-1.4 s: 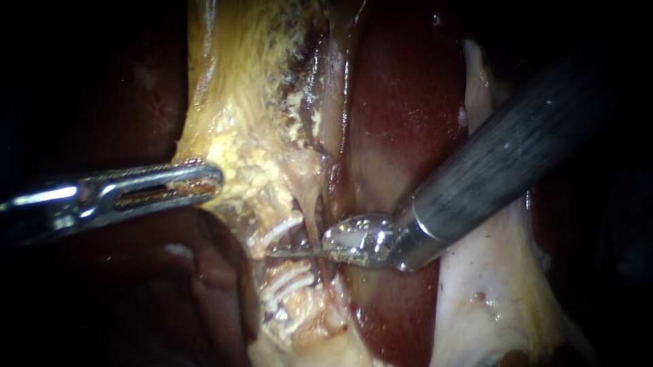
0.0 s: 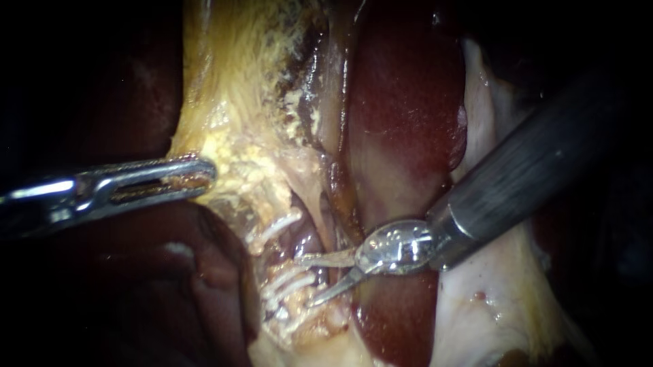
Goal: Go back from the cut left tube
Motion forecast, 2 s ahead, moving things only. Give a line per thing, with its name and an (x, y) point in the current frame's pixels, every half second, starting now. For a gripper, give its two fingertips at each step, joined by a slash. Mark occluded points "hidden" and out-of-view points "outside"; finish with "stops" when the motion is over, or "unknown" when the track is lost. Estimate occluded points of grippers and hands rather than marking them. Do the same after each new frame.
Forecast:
yellow gallbladder: (254, 107) (253, 107) (260, 105) (276, 103) (288, 102)
left gripper: (214, 167)/(210, 185) (214, 167)/(209, 185) (225, 167)/(221, 183) (252, 164)/(248, 180) (270, 161)/(266, 177)
right gripper: (296, 260)/(309, 304) (344, 209)/(355, 260) (369, 185)/(379, 240) (376, 180)/(387, 237) (381, 178)/(391, 234)

